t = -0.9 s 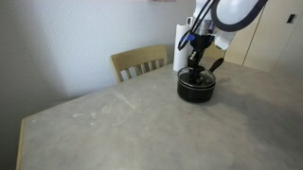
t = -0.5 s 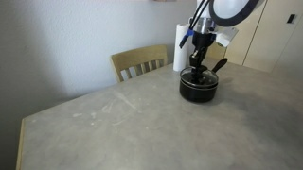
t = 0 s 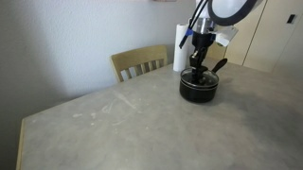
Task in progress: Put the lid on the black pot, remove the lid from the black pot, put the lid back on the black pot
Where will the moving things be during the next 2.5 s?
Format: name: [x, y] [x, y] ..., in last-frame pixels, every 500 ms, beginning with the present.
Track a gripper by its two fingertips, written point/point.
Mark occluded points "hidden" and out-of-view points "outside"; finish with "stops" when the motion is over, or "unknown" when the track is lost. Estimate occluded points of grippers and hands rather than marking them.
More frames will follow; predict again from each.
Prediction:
gripper: [197, 69]/[195, 73] [198, 69]/[195, 73] [197, 72]/[194, 76] [199, 70]/[193, 77] [202, 64]/[194, 71] [204, 52]/[197, 56]

